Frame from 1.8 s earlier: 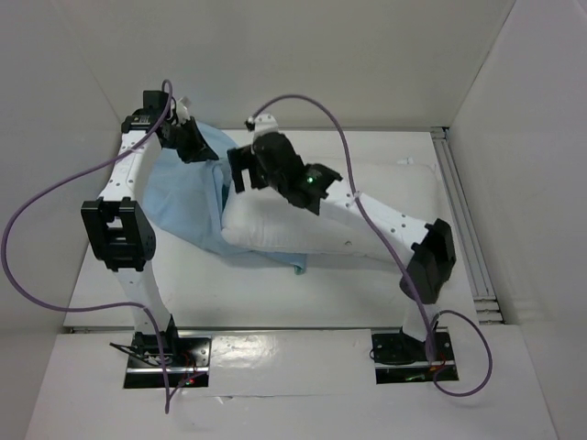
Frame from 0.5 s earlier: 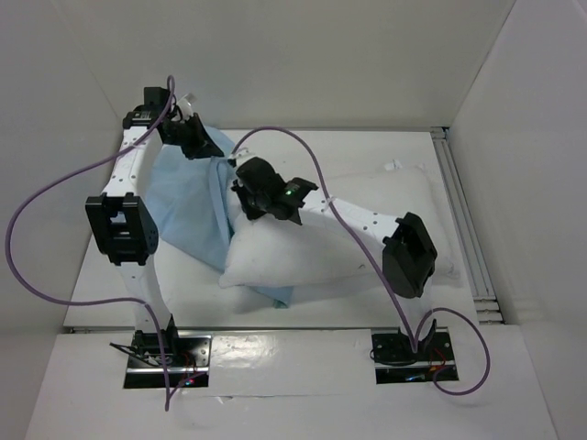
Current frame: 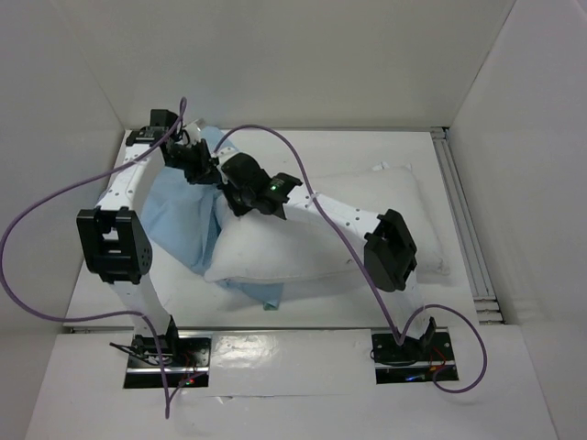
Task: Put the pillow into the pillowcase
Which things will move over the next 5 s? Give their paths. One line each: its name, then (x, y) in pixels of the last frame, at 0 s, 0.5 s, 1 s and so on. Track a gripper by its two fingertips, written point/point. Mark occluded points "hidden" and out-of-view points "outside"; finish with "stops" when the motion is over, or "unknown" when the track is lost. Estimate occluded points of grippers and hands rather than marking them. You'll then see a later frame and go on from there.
white pillow: (327, 227) (318, 218) (329, 221) (335, 225) (337, 227) (339, 227) (339, 226) (336, 226) (328, 227) (318, 231) (316, 233)
light blue pillowcase: (191, 209) (191, 207) (191, 207) (191, 207) (190, 203) (188, 196) (188, 194) (188, 193) (186, 191) stops
robot's left gripper: (226, 183)/(226, 183) (225, 183)/(225, 183) (225, 184)/(225, 184) (226, 183)/(226, 183) (225, 179)/(240, 173) (200, 212)/(214, 206) (212, 238)/(227, 230) (221, 235)/(221, 235) (209, 218)/(209, 218) (210, 235)/(225, 227) (204, 196)/(218, 190)
robot's right gripper: (231, 205)/(232, 204) (237, 177)/(238, 176) (243, 189)/(272, 180) (241, 227)/(268, 208) (250, 236)/(250, 236) (247, 222)/(247, 222) (246, 222)/(246, 222) (245, 217)/(245, 217) (231, 199)/(231, 199) (225, 198)/(225, 198) (231, 198)/(260, 189)

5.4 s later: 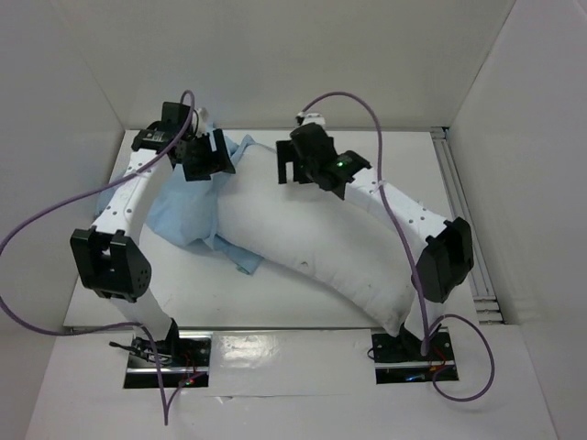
white pillow: (316, 233) (316, 233) (324, 235) (334, 240) (329, 241) (325, 242) stops
light blue pillowcase: (182, 192) (182, 192) (195, 188) (209, 180) (202, 186) (197, 188) stops
robot's left gripper: (211, 178)/(234, 171) (238, 163)/(238, 163) (280, 141)/(280, 141) (278, 171)/(288, 171) (256, 140)/(273, 139) (253, 145)/(272, 144) (263, 143)/(263, 143) (245, 141)/(264, 140) (239, 133)/(260, 131) (239, 138)/(258, 136) (248, 143)/(249, 142)
robot's right gripper: (282, 173)/(314, 170) (294, 187)/(317, 183) (299, 167)/(299, 167) (310, 198)/(310, 198) (295, 202)/(295, 202) (292, 202)/(292, 202) stops

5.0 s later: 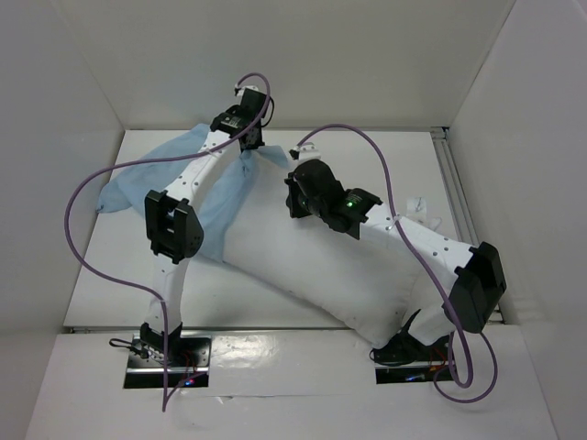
white pillow: (322, 241) (320, 241) (318, 241) (320, 241) (323, 241) (323, 241) (323, 241) (323, 241) (323, 241) (323, 243) (310, 236)
light blue pillowcase: (194, 187) (194, 187) (195, 185) (195, 183) (196, 181) (196, 181) (198, 180) (198, 178) (198, 178) (198, 177) (193, 172)
robot's left gripper: (249, 143)/(249, 143) (281, 149)/(281, 149) (301, 155)/(301, 155) (278, 142)/(301, 137) (193, 204)/(215, 199) (203, 264)/(227, 258) (207, 252)/(221, 247) (200, 244)/(221, 235) (206, 247)/(225, 239) (210, 234)/(210, 233) (226, 219)/(226, 219)
robot's right gripper: (288, 202)/(288, 202) (286, 198)/(286, 198) (285, 196)/(285, 196) (272, 186)/(304, 181) (283, 188)/(316, 177) (290, 224)/(320, 208) (289, 236)/(317, 218) (292, 237)/(321, 219) (291, 238)/(320, 220) (291, 247)/(317, 227) (290, 220)/(290, 220)

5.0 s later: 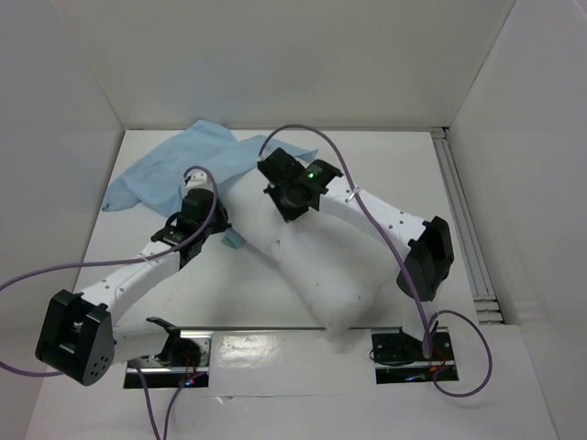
white pillow: (310, 236) (316, 169) (298, 193) (290, 199) (290, 199) (288, 197) (297, 195) (307, 192) (320, 178) (326, 181) (326, 181)
light blue pillowcase: (193, 172) (187, 181) (176, 211) (171, 211) (171, 211) (169, 208) (196, 185) (226, 160) (235, 158) (237, 150) (237, 150)
robot's left gripper: (228, 215)/(228, 215) (270, 175)/(270, 175) (251, 192)/(266, 192) (202, 171)/(231, 166) (186, 191)/(209, 188) (226, 188)/(226, 188) (312, 153)/(312, 153) (310, 156)/(318, 156) (224, 173)/(242, 172) (217, 233)/(242, 226) (226, 220)/(247, 212)
robot's right gripper: (290, 214)/(290, 214) (304, 151)/(304, 151) (273, 197)/(278, 195) (315, 157)/(346, 160) (344, 197)/(368, 207) (333, 201)/(333, 201) (337, 132)/(337, 132) (338, 216)/(338, 216) (352, 161)/(382, 166) (360, 151)/(394, 154) (340, 164)/(374, 161)

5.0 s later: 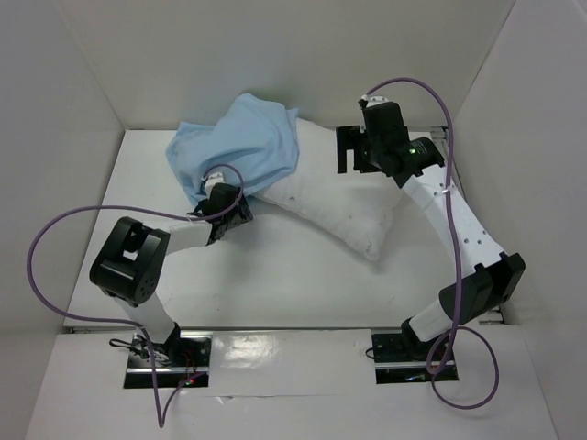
white pillow: (326, 181) (326, 181) (325, 171) (333, 126) (324, 179) (311, 200) (310, 206) (309, 206) (306, 205) (309, 172) (289, 204)
light blue pillowcase: (237, 150) (237, 150) (235, 148) (234, 151) (227, 168) (226, 175) (222, 174) (222, 174) (222, 174) (244, 170) (292, 135)
robot's left gripper: (226, 220)/(247, 212) (246, 207)/(246, 207) (255, 198)/(255, 198) (310, 141)/(310, 141) (300, 215)/(300, 215) (256, 171)/(271, 174) (254, 162)/(280, 167) (260, 161)/(281, 167) (284, 160)/(284, 160) (320, 125)/(320, 125) (312, 164)/(317, 165)
robot's right gripper: (340, 164)/(374, 161) (322, 209)/(352, 197) (333, 196)/(333, 196) (345, 115)/(345, 115) (323, 217)/(323, 217) (289, 212)/(317, 208) (366, 176)/(396, 190) (368, 208)/(388, 227) (349, 217)/(349, 217) (338, 145)/(338, 145) (295, 252)/(295, 252)

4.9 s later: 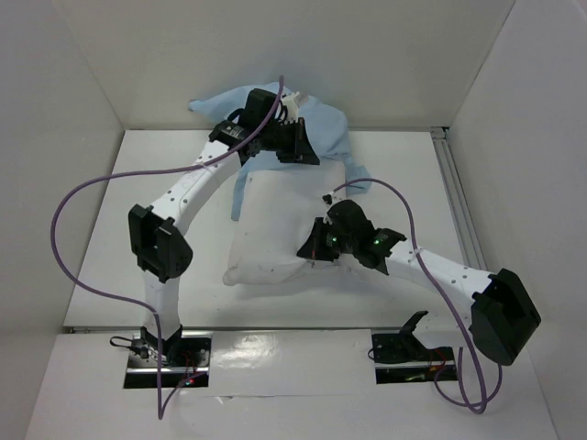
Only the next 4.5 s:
white pillow: (290, 205) (287, 198) (287, 198) (269, 198) (268, 198) (266, 193) (300, 184) (346, 198) (342, 204) (343, 207)
light blue pillowcase: (292, 136) (295, 134) (290, 130) (295, 140) (295, 141) (294, 137) (354, 166) (407, 202) (412, 203) (413, 203)
robot's left gripper: (319, 163)/(319, 163) (272, 153)/(292, 156) (269, 198)/(290, 201) (251, 217)/(279, 225) (259, 229)/(260, 230) (271, 219)/(271, 219) (296, 172)/(296, 172) (314, 203)/(321, 203) (264, 164)/(290, 163) (286, 188)/(288, 188)
robot's right gripper: (299, 253)/(299, 253) (278, 227)/(304, 219) (334, 219)/(347, 224) (306, 210)/(332, 212) (328, 213)/(351, 211) (334, 202)/(334, 202) (313, 222)/(313, 222) (327, 243)/(351, 243) (340, 214)/(367, 223) (383, 213)/(402, 230)

